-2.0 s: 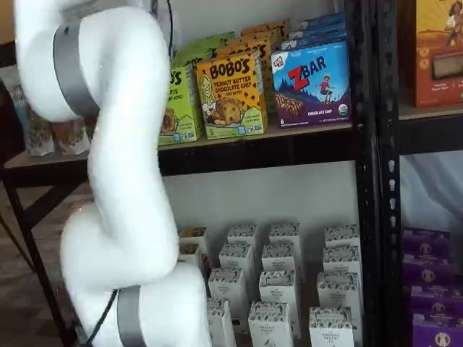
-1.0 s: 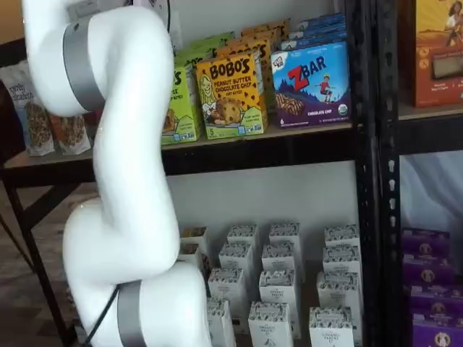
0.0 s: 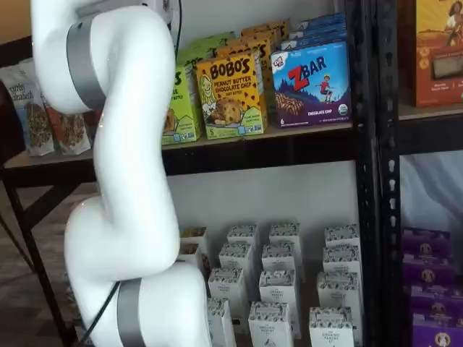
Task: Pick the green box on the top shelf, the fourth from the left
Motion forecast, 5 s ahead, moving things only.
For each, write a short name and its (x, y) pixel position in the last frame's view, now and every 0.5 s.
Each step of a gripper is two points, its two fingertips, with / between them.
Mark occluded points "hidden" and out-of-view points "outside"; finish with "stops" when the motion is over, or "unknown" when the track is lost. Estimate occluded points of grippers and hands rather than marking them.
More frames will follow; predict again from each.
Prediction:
white gripper with black fingers: (149, 69)/(162, 64) (156, 71)/(168, 66) (161, 75)/(174, 70) (165, 80)/(177, 74) (167, 83)/(178, 77) (167, 87)/(178, 81) (167, 90)/(178, 84) stops

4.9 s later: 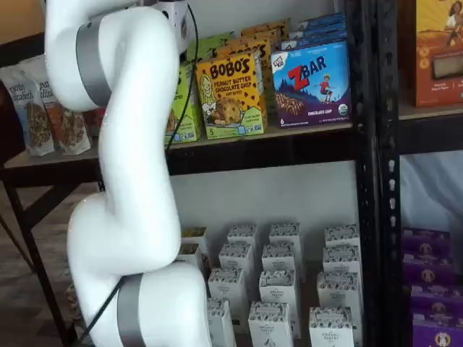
green Bobo's apple pie box: (169, 106) (169, 106) (169, 106) (169, 106) (169, 106) (169, 104) (167, 100) (161, 96) (156, 96) (157, 102) (160, 112)
white gripper with black fingers: (169, 91)/(179, 85) (169, 90)/(178, 86) (170, 90)/(176, 86) (170, 90)/(176, 86) (170, 90)/(176, 86) (170, 88)/(176, 84) (169, 83)/(175, 79) (163, 79)/(169, 74) (158, 78)/(165, 74) (160, 84)/(167, 79) (164, 95)/(171, 89)

